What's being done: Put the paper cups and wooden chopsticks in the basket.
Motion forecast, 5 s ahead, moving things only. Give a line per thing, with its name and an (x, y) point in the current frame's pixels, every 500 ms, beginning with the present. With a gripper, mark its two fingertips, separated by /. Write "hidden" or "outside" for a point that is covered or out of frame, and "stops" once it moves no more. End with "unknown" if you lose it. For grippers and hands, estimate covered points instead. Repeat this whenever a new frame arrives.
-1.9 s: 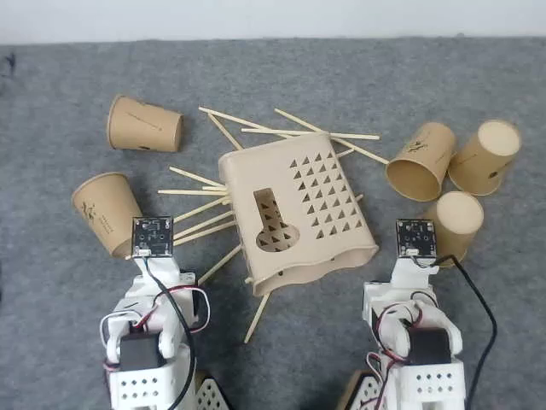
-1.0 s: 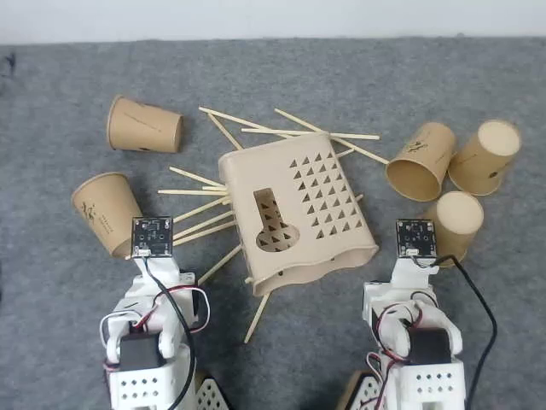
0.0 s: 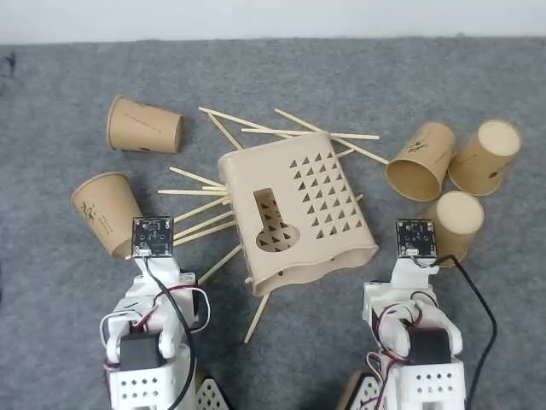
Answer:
left gripper: (165, 273)/(174, 273) (165, 273)/(174, 273) (165, 273)/(174, 273) (165, 273)/(174, 273) (165, 273)/(174, 273) (165, 273)/(174, 273) (165, 273)/(174, 273) (165, 273)/(174, 273) (165, 273)/(174, 273) (165, 273)/(174, 273) (179, 262)/(193, 264)
right gripper: (391, 284)/(399, 284) (391, 284)/(399, 284) (391, 284)/(399, 284) (390, 284)/(399, 284) (390, 284)/(399, 284) (390, 284)/(398, 284) (390, 284)/(398, 284) (390, 284)/(398, 284) (389, 284)/(397, 284) (388, 284)/(396, 284) (366, 282)/(377, 278)

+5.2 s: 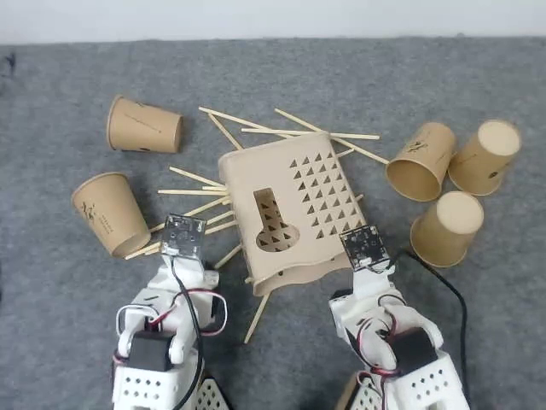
beige plastic basket: (296, 212) (299, 212) (303, 211) (303, 210) (303, 206) (305, 211) (316, 213) (328, 213) (340, 209) (351, 203) (363, 197)
wooden chopstick: (231, 193) (232, 197) (232, 202) (234, 203) (238, 203) (252, 205) (265, 204) (277, 201) (279, 212) (280, 226) (280, 231)
wooden chopstick: (275, 190) (275, 192) (276, 196) (276, 196) (276, 195) (281, 198) (289, 196) (297, 194) (289, 213) (277, 236) (272, 245)
wooden chopstick: (304, 238) (304, 239) (305, 239) (305, 239) hidden hidden hidden (310, 243) (311, 251) (312, 260) (313, 264)
left gripper: (185, 256)/(202, 259) (183, 224)/(211, 221) (179, 225)/(209, 226) (173, 225)/(204, 225) (179, 225)/(211, 226) stops
right gripper: (355, 281)/(367, 276) (360, 254)/(383, 240) (357, 257)/(379, 234) (334, 263)/(343, 233) (320, 258)/(321, 225) (322, 255)/(322, 228) (324, 250)/(324, 229) (326, 245)/(326, 230) (341, 211)/(345, 201) (361, 171)/(368, 165) (376, 153)/(385, 148)

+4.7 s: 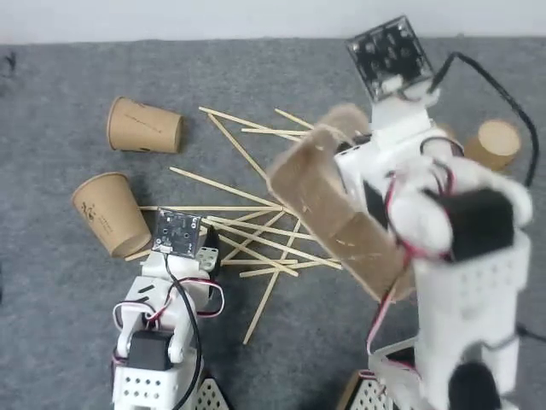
beige plastic basket: (356, 201) (369, 194) (381, 188) (394, 181) stops
brown paper cup: (485, 158) (485, 158) (485, 158) (485, 158) (486, 158) (487, 158) (491, 161) (500, 170) (503, 182) (501, 197) (501, 208)
right gripper: (369, 155)/(377, 150) (381, 151)/(391, 147) (394, 146)/(404, 144) (406, 142)/(418, 141) (448, 147)/(467, 150) (489, 152)/(516, 160) (514, 155)/(544, 166) outside outside outside (489, 161)/(524, 167)

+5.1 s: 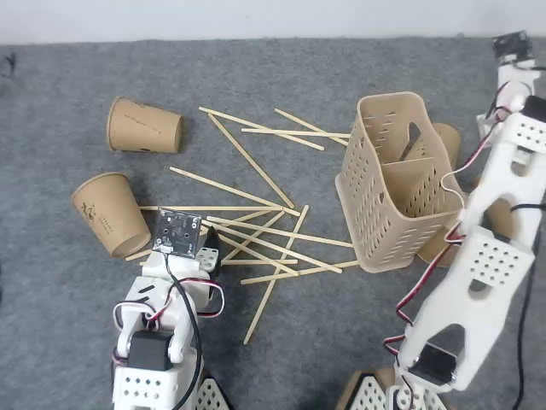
brown paper cup: (502, 208) (509, 214) (538, 230) hidden (538, 275) (538, 273) (541, 264) (533, 202) (459, 95) (396, 86) (406, 115)
right gripper: (486, 167)/(522, 173) (495, 185)/(529, 190) outside outside outside outside outside outside (482, 114)/(491, 117) (426, 100)/(436, 101) (431, 119)/(445, 121)

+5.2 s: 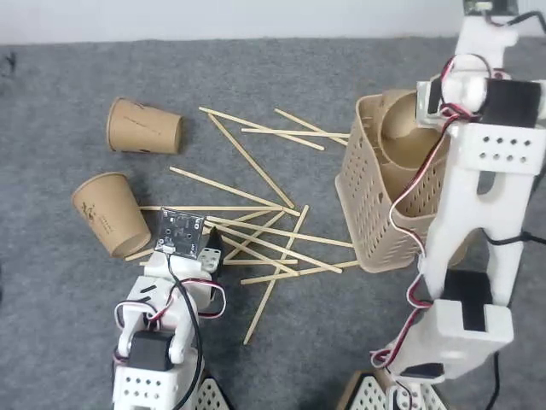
brown paper cup: (411, 127) (400, 127) (396, 132) stops
brown paper cup: (447, 230) (447, 230) (447, 230) (449, 229) (464, 231) (504, 238) (507, 240) (509, 238) (514, 238) (524, 243) (544, 245)
right gripper: (433, 127)/(450, 129) (428, 123)/(460, 126) (441, 155)/(475, 159) (478, 204)/(511, 213) (482, 210)/(514, 219) outside (493, 219)/(527, 226) (478, 224)/(512, 221) (484, 235)/(515, 222) (503, 245)/(527, 228) outside

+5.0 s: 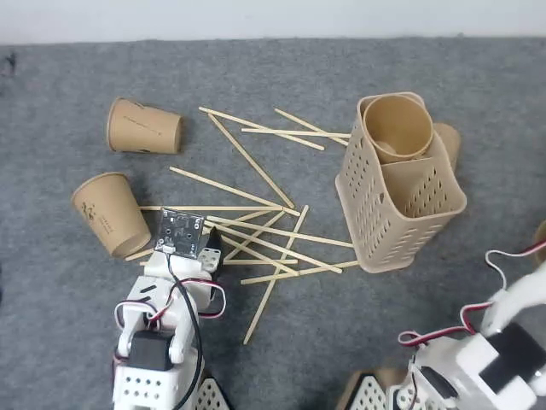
brown paper cup: (544, 245) hidden hidden hidden hidden hidden (517, 108) (436, 98) (410, 117) (399, 125) (399, 125)
right gripper: outside outside outside outside outside outside (479, 135)/(488, 130) (405, 122)/(414, 116) (395, 123)/(413, 111) (445, 133)/(472, 126) (501, 155)/(531, 160)

